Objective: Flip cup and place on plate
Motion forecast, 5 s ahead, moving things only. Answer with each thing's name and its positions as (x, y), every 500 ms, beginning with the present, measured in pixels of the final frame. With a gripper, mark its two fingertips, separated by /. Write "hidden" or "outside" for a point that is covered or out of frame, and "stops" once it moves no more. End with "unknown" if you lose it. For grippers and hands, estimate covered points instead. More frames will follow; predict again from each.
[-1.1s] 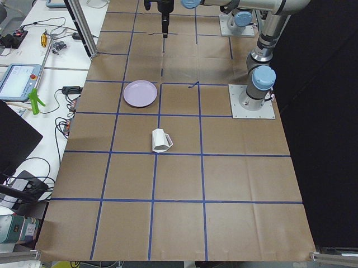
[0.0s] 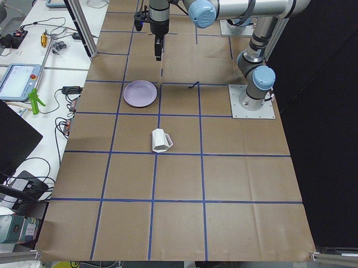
white faceted cup: (161, 141) (161, 141) (161, 141) hidden (161, 141) (161, 138) (160, 135) (156, 123) (148, 104) (143, 91) (138, 80)
robot gripper: (158, 61)/(159, 54) (161, 99)/(161, 92) (163, 137)/(163, 130) (161, 151)/(161, 141) (161, 144)/(161, 133) (160, 139)/(160, 129) (159, 134)/(159, 125) (154, 124)/(154, 116) (146, 108)/(146, 102) (140, 92)/(141, 87) (136, 77)/(136, 73)

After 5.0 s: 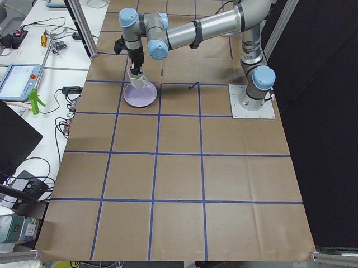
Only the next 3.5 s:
white faceted cup: (138, 79) (140, 86) (141, 89) stops
robot gripper: (135, 75)/(136, 72) (137, 82)/(137, 78) (138, 85)/(139, 82) (139, 85)/(140, 82) (140, 85)/(140, 82) (139, 86)/(140, 79) (144, 70)/(145, 63) (148, 56)/(149, 49)

